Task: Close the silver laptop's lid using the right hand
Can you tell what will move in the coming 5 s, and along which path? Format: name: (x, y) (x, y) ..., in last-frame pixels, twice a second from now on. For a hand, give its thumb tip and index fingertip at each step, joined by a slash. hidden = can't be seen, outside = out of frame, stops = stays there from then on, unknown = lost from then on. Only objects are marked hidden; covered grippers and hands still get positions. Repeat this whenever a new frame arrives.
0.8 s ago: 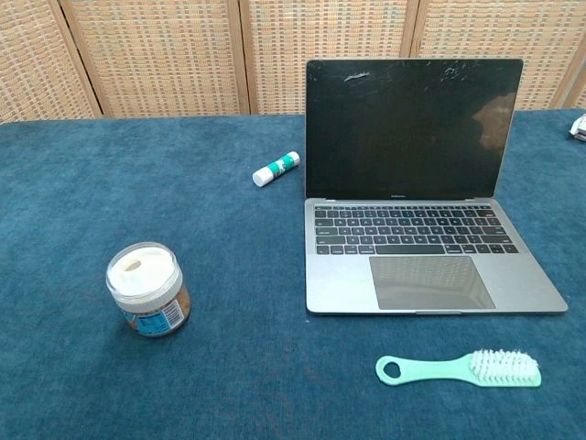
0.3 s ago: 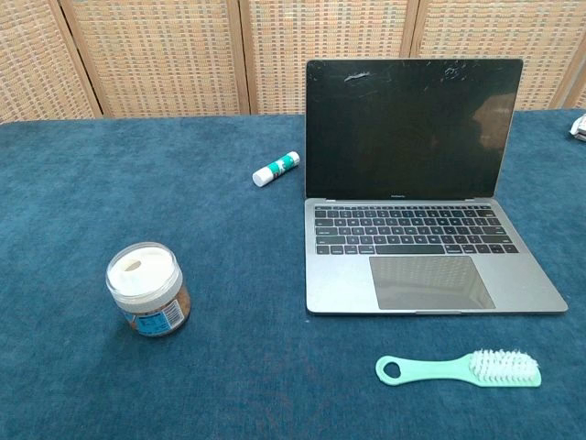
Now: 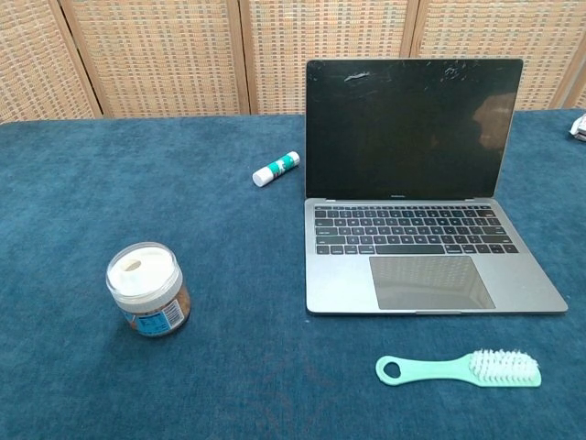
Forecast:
five-fingered robot hand: outside outside outside (555, 38)/(494, 1) (493, 17)/(441, 10) (460, 20)/(418, 23) (438, 27)/(405, 38) (421, 30)/(395, 52) (424, 34)/(403, 65) (427, 31)/(409, 67) (434, 35)/(418, 72)

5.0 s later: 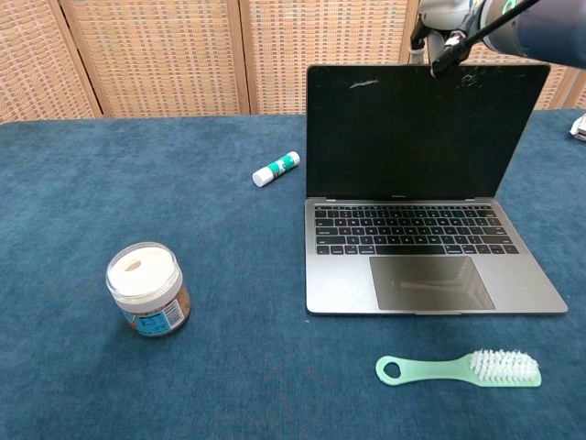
silver laptop: (420, 191) (421, 194) (423, 198) (424, 209) (425, 228) (424, 248) (427, 256) (426, 257) (422, 258) stops
five-fingered robot hand: (434, 35)/(418, 72) (446, 42)/(428, 82) (459, 50)/(439, 91) (487, 65)/(462, 108) (501, 103)/(474, 145) (512, 146)/(483, 186) (529, 175)/(499, 214) (534, 207)/(505, 243) (524, 237)/(498, 271) (545, 183)/(513, 219) outside

